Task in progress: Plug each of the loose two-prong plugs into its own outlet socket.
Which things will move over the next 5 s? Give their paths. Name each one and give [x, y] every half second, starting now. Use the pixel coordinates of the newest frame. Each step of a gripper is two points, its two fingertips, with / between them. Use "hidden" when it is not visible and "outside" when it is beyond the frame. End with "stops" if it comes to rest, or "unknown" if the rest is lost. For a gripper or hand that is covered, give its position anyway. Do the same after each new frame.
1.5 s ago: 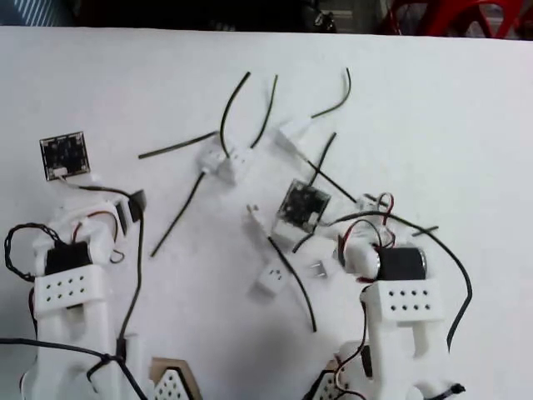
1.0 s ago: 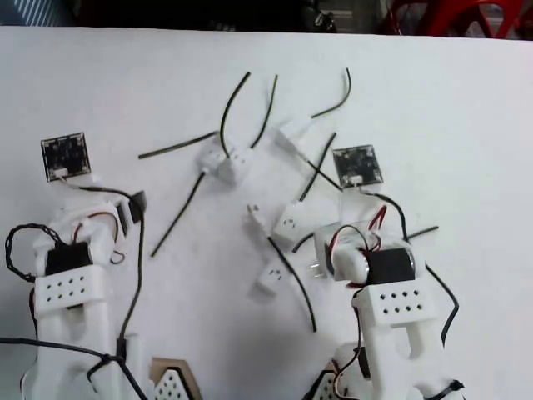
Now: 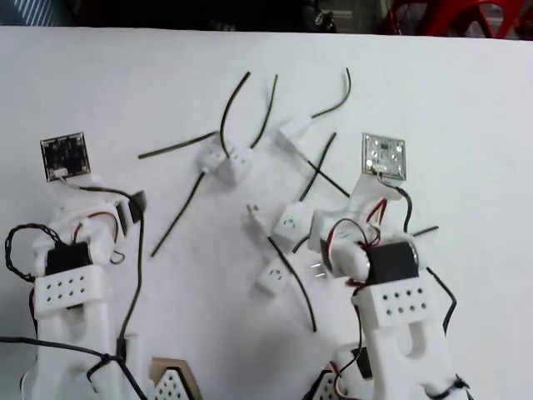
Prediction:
white two-prong plug with black cord: [335, 265] [335, 265] [335, 265] [333, 264] [328, 256] [328, 252] hidden hidden hidden [360, 267] [360, 266]
right gripper: [316, 236]/[323, 233] [312, 243]/[328, 245] [307, 250]/[332, 256] [305, 253]/[335, 262] [312, 254]/[339, 267] [318, 257]/[341, 262] [332, 252]/[354, 257] [333, 257]/[355, 258] [340, 268]/[362, 267] [347, 280]/[369, 275] [346, 267]/[370, 260]

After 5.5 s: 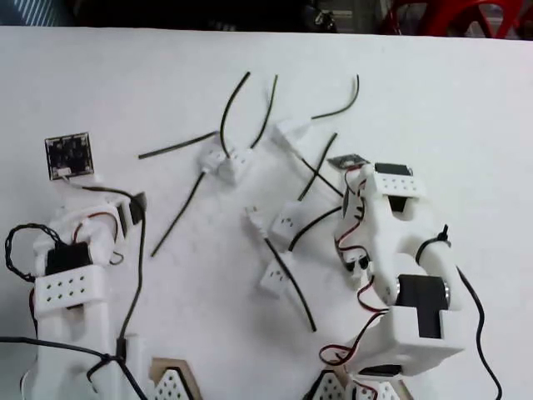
white two-prong plug with black cord: [360, 266] [360, 266] [360, 263] [411, 215] [346, 198] [283, 201] [257, 225] [259, 229] [300, 204] [361, 165] [361, 166]
left gripper: [145, 197]/[142, 192] [145, 197]/[142, 192] [145, 197]/[142, 192] [145, 197]/[142, 192] [163, 192]/[160, 188] [217, 173]/[214, 171] [246, 171]/[243, 169] [263, 189]/[260, 187] [271, 220]/[269, 215] [274, 233]/[273, 224] [281, 200]/[279, 192]
right gripper: [348, 269]/[368, 263] [348, 274]/[367, 266] [352, 276]/[371, 266] [397, 212]/[417, 204] [332, 187]/[354, 183] [270, 189]/[291, 186] [244, 213]/[261, 209] [247, 221]/[264, 214] [292, 195]/[308, 193] [358, 153]/[372, 161] [359, 155]/[373, 162]

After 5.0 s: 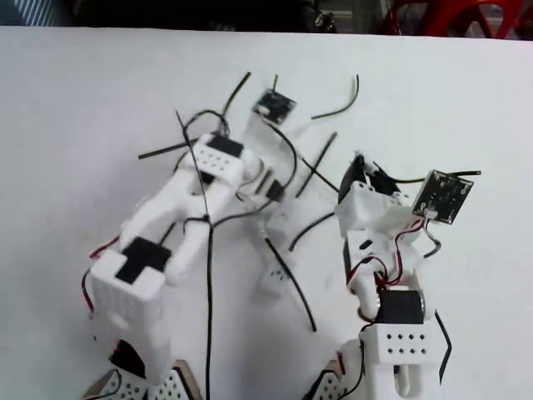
white two-prong plug with black cord: [361, 166] [361, 166] [361, 166] [361, 166] [361, 166] [361, 166] [359, 167] [355, 169] [351, 170] stops
white two-prong plug with black cord: [257, 222] [257, 222] [257, 222] [257, 222] [242, 228] stops
white outlet socket with black cord: [286, 222] [286, 222] [286, 222] [284, 221] [272, 214] [272, 214] [270, 212] [267, 209] [266, 208] [266, 208] hidden
white outlet socket with inserted plug: [236, 165] [225, 162] stops
white outlet socket with inserted plug: [212, 156] [203, 148] stops
left gripper: [281, 200]/[279, 192] [256, 208]/[254, 190] [276, 223]/[274, 208] [276, 219]/[272, 204] [242, 212]/[247, 195] [260, 213]/[261, 201] [259, 211]/[261, 199] [245, 207]/[249, 193] [247, 206]/[251, 193] [266, 222]/[266, 205] [276, 235]/[279, 208]
right gripper: [359, 155]/[373, 162] [359, 155]/[373, 162] [359, 155]/[373, 162] [359, 155]/[373, 162] [359, 155]/[373, 162] [359, 155]/[373, 162] [356, 156]/[370, 163] [351, 158]/[366, 165] [347, 159]/[362, 166] stops

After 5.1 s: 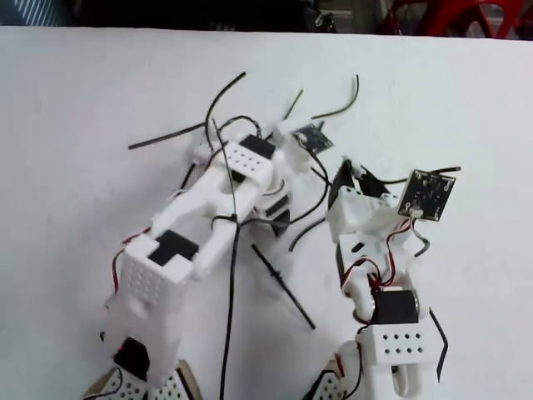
white two-prong plug with black cord: [351, 170] [352, 170] [338, 177] [314, 187] hidden hidden hidden hidden hidden hidden [280, 196]
left gripper: [278, 237]/[281, 208] [278, 233]/[280, 209] [263, 221]/[266, 202] [240, 204]/[242, 190] [213, 196]/[213, 183] [196, 193]/[196, 181] [192, 191]/[192, 178] [192, 191]/[192, 178] [192, 191]/[192, 178] [191, 190]/[191, 178] [186, 186]/[186, 174]
right gripper: [346, 159]/[361, 166] [348, 160]/[363, 166] [333, 166]/[349, 170] [308, 177]/[324, 177] [278, 188]/[293, 182] [268, 200]/[282, 189] [269, 206]/[284, 194] [271, 200]/[286, 188] [270, 205]/[285, 193] [269, 207]/[285, 194] [267, 203]/[288, 187]

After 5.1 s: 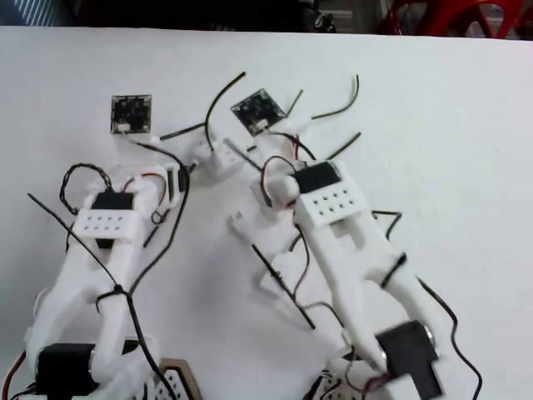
white two-prong plug with black cord: [280, 196] [281, 207] stops
white two-prong plug with black cord: [242, 228] [242, 228] [242, 228] hidden hidden [270, 215] [334, 179] [346, 185] [350, 195] [348, 193] [345, 196]
left gripper: [185, 185]/[185, 173] [179, 176]/[178, 168] [169, 184]/[167, 181] [168, 200]/[165, 197] stops
right gripper: [266, 202]/[289, 186] [267, 220]/[289, 199] [252, 254]/[274, 232] [237, 267]/[259, 249] [237, 263]/[255, 250] [264, 245]/[277, 235] [319, 208]/[333, 204] [327, 200]/[341, 204] [333, 198]/[347, 199] [337, 202]/[349, 195] [331, 208]/[342, 197]

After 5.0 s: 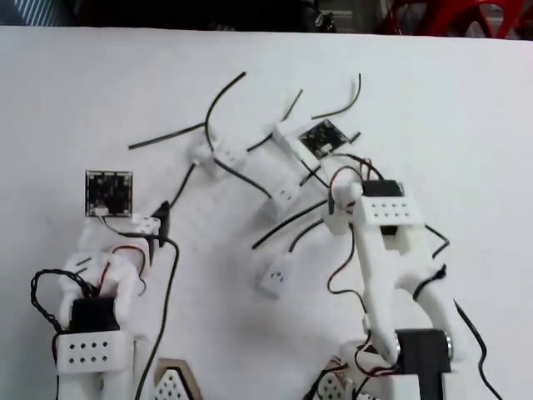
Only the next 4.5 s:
white two-prong plug with black cord: [281, 207] [280, 206] [279, 204] [275, 200] [274, 201] [260, 188] [259, 188] [258, 189] [258, 192] [257, 194]
white two-prong plug with black cord: [345, 196] [339, 193] [333, 190] [323, 187] [316, 185] [323, 170] [315, 171] [305, 181] [312, 198] [318, 221]
white outlet socket with black cord: [286, 198] [286, 198] [285, 198] [283, 196] [283, 197] [277, 194] [275, 194] [273, 194] stops
right gripper: [331, 208]/[342, 197] [330, 204]/[341, 192] [326, 199]/[338, 187] [317, 197]/[328, 184] [310, 195]/[321, 181] [315, 180]/[327, 167] [307, 181]/[319, 168] [296, 188]/[309, 175] [303, 196]/[318, 186] [309, 212]/[326, 203]

